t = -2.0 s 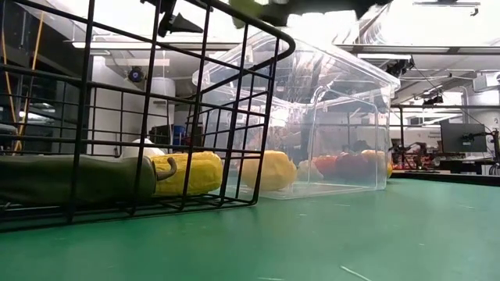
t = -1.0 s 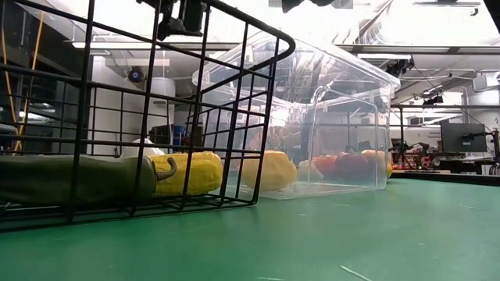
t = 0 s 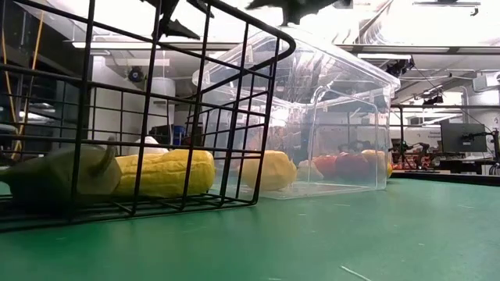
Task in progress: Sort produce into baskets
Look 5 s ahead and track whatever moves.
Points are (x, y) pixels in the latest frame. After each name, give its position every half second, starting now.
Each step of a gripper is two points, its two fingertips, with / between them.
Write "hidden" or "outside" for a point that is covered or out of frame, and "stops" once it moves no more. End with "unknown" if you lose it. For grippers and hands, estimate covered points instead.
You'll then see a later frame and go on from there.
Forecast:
dark green chili pepper: (62, 178) (62, 178) (62, 178) (62, 178) (62, 178) (65, 178) (78, 179) (91, 180) stops
yellow corn cob: (159, 173) (159, 173) (159, 173) (159, 173) (159, 173) (161, 173) (170, 173) (178, 173) stops
white garlic bulb: (149, 158) (149, 158) (149, 158) (149, 158) (149, 158) (150, 158) (155, 158) (159, 158) stops
yellow lemon: (268, 170) (268, 170) (268, 170) (268, 170) (268, 170) (269, 170) (274, 170) (279, 170) stops
dark red apple: hidden hidden hidden hidden hidden hidden hidden hidden hidden (175, 133) (193, 48)
robot's left gripper: (201, 39)/(213, 20) (177, 128)/(192, 124) (175, 140)/(190, 141) (168, 139)/(183, 140) (158, 151)/(176, 153) (170, 150)/(187, 149) (177, 148)/(194, 149) (173, 163)/(191, 167) (177, 164)/(193, 167) (175, 148)/(186, 147) (184, 52)/(192, 34)
robot's right gripper: (249, 7)/(251, 41) (273, 39)/(287, 59) (278, 49)/(294, 65) (283, 55)/(298, 69) (284, 55)/(299, 70) (281, 52)/(298, 69) (280, 51)/(299, 70) (279, 51)/(299, 70) (279, 51)/(299, 70) (278, 49)/(296, 67) (289, 61)/(304, 72)

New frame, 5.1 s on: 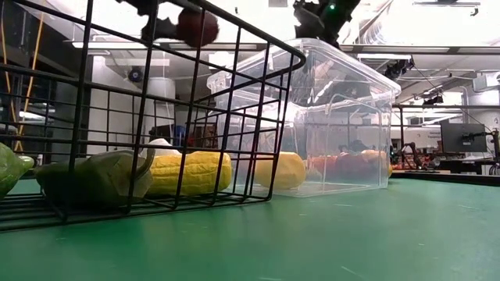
dark red apple: (198, 27) (265, 124) (302, 163) (311, 165) stops
yellow bell pepper: (374, 165) (374, 165) (374, 165) (374, 165) (373, 157) (369, 121) (364, 85) (343, 30) (248, 0) hidden (175, 52)
robot's left gripper: (194, 41)/(201, 21) (261, 56)/(270, 29) (262, 42)/(274, 8) (219, 40)/(231, 13) (208, 52)/(220, 29) (199, 59)/(212, 41) (205, 36)/(213, 5) outside outside outside outside
robot's right gripper: (290, 63)/(304, 71) (304, 36)/(317, 46) (329, 69)/(342, 75) (352, 133)/(383, 141) (359, 154)/(392, 166) (356, 174)/(390, 185) (349, 115)/(372, 126) (318, 17)/(325, 49) outside outside outside

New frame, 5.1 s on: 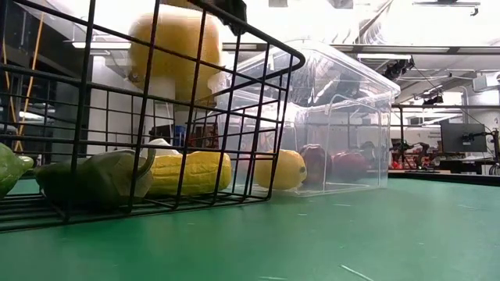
yellow bell pepper: (175, 52) (48, 109) (47, 115) stops
red ribbed tomato: (253, 164) (253, 164) (253, 164) (253, 164) (253, 164) (254, 160) (258, 140) (240, 105) (223, 69) (203, 38) (177, 32)
robot's left gripper: outside outside (215, 12)/outside (234, 105)/(260, 93) (244, 151)/(271, 143) (241, 173)/(268, 168) (247, 142)/(269, 135) (274, 48)/(281, 20) (286, 52)/(289, 17) (206, 49)/(194, 8) (145, 27)/outside
robot's right gripper: outside outside (278, 31)/(298, 52) (323, 65)/(340, 87) (323, 71)/(341, 94) (322, 69)/(340, 93) (322, 69)/(340, 93) (322, 69)/(340, 93) (322, 70)/(341, 94) (323, 71)/(341, 94) (303, 34)/(312, 69)

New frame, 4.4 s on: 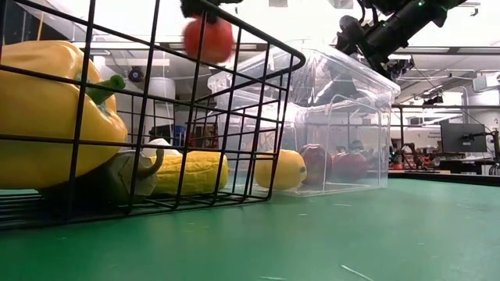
yellow corn cob: (177, 173) (177, 173) (177, 173) (177, 173) (177, 173) (177, 173) (193, 156) (200, 173) stops
red ribbed tomato: (209, 40) (182, 33) (155, 26) (144, 19) (143, 11) (142, 3) (112, 147) (108, 140) stops
robot's left gripper: (227, 60)/(220, 23) (136, 28)/outside (165, 42)/(117, 5) (181, 36)/outside (188, 9)/outside outside outside outside (242, 16)/outside (227, 41)/(240, 10) (223, 46)/(235, 18)
robot's right gripper: (323, 70)/(341, 94) (315, 58)/(331, 86) outside/(263, 40) outside outside outside outside outside/(302, 6) (341, 103)/(369, 118) (356, 132)/(385, 146) (346, 134)/(376, 149)

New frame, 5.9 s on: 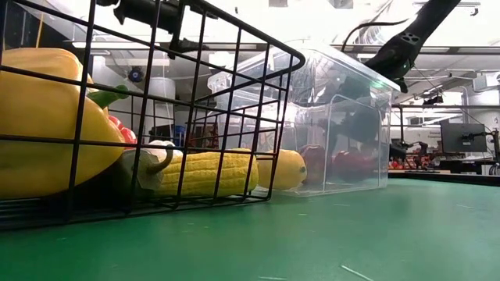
yellow bell pepper: (43, 123) (43, 123) (33, 123) (33, 123) (33, 123) (33, 123) (33, 127) (33, 134) stops
red bell pepper: (353, 166) (359, 163) (319, 78) hidden hidden hidden hidden hidden hidden hidden hidden
robot's left gripper: (210, 50)/(219, 22) (198, 40)/(206, 12) (194, 21)/outside outside outside outside outside outside outside (253, 61)/(268, 33) (259, 139)/(280, 121)
robot's right gripper: (323, 166)/(354, 181) (332, 167)/(362, 178) (312, 70)/(330, 85) (301, 21)/(312, 43) outside outside outside outside (303, 49)/(330, 62) (309, 80)/(328, 104) (310, 78)/(328, 103)

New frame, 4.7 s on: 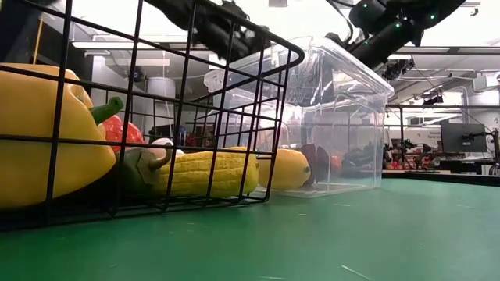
robot's left gripper: (268, 89)/(283, 66) (254, 152)/(275, 139) (260, 164)/(276, 158) (266, 172)/(279, 168) (269, 174)/(274, 172) (257, 128)/(257, 128) (211, 21)/(211, 21) (182, 4)/(182, 4) stops
robot's right gripper: (310, 79)/(328, 103) (308, 75)/(326, 100) (305, 70)/(322, 96) (305, 69)/(322, 96) (304, 69)/(322, 96) (304, 75)/(322, 101) (288, 105)/(305, 130) (271, 123)/(292, 140) (266, 151)/(288, 159) (266, 166)/(289, 172) (264, 127)/(274, 132)

